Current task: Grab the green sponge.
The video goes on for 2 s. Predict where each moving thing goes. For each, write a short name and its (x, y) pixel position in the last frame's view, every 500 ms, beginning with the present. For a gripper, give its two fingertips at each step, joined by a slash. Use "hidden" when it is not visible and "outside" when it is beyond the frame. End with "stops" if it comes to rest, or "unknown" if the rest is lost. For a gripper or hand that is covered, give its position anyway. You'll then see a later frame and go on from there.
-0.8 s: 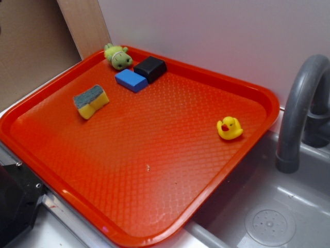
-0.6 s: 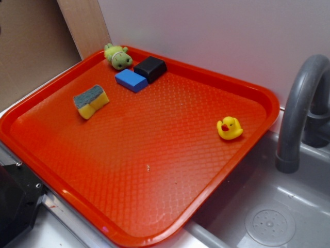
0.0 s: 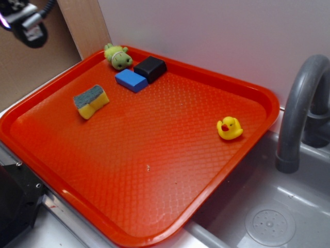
robot's right gripper: (23, 31)/(41, 44) (57, 49)/(76, 63) (79, 73)/(96, 88) (79, 87)/(97, 104) (82, 96)/(96, 109)

